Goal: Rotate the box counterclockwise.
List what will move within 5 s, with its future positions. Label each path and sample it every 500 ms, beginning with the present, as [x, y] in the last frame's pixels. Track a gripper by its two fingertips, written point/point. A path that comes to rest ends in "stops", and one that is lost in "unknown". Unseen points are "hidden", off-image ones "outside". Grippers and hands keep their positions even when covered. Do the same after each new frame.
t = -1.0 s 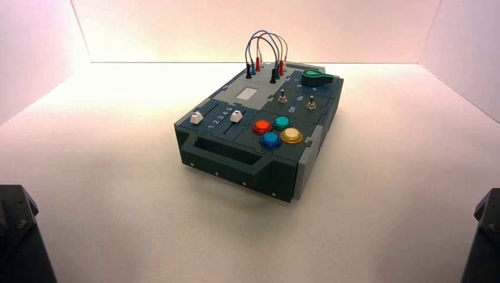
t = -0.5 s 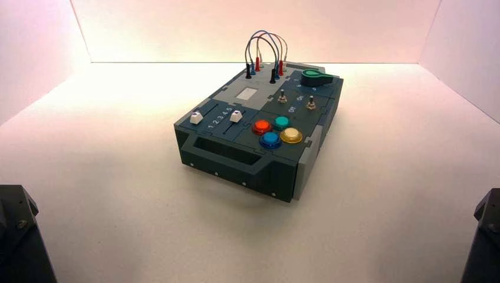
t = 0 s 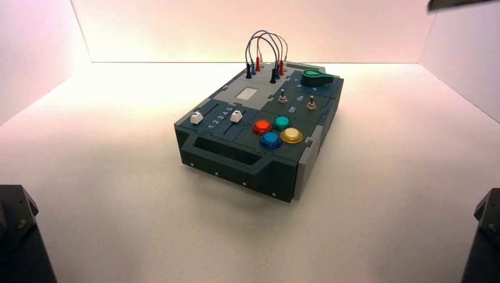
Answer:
dark control box with buttons: [262, 129] [262, 129] [262, 129] [262, 129] [262, 129] [262, 129] [264, 128] [273, 129] [282, 131] stops
robot's left gripper: outside [126, 57]/[126, 57] [166, 84]/[167, 84] [176, 104]/[176, 104] [175, 108]/[175, 108] [176, 130]/[177, 130] [183, 132]/[183, 132] [203, 138]/[203, 138] [215, 148]/[215, 148] [239, 162]/[240, 162] [249, 167]/[249, 167]
robot's right gripper: outside [439, 35]/[439, 35] [410, 79]/[411, 79] [386, 77]/[387, 77] [372, 98]/[373, 98] [351, 96]/[352, 96] [343, 91]/[343, 91] [336, 85]/[336, 85] [313, 82]/[313, 82] [295, 78]/[295, 78] [272, 77]/[272, 77]

